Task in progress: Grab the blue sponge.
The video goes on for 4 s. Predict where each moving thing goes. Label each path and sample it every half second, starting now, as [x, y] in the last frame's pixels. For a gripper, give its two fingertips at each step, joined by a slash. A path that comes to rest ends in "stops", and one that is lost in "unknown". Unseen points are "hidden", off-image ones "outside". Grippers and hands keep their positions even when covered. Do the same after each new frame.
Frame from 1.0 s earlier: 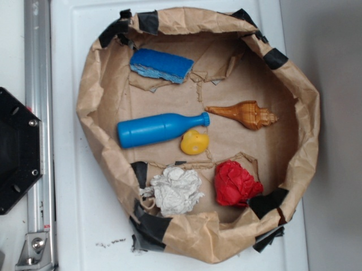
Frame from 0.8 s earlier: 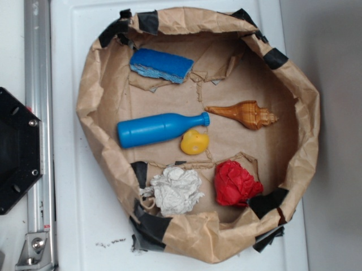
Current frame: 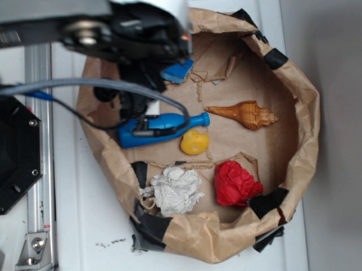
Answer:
blue sponge: [162, 66] hidden hidden hidden hidden [162, 65] [165, 61] [167, 57] hidden
blue plastic bottle: [160, 129] [160, 129] [160, 129] [160, 129] [162, 132] [164, 137] [162, 134] [160, 131] [160, 130]
yellow rubber duck: [195, 142] [195, 142] [195, 142] [195, 142] [196, 144] [200, 148] stops
black robot gripper: [139, 102]/[146, 45] [152, 129]/[165, 71] [152, 102]/[174, 50] [147, 95]/[172, 44] [147, 88]/[170, 43] [152, 84]/[169, 48] [156, 80]/[171, 46] [159, 77]/[172, 44] [218, 141]/[226, 107]

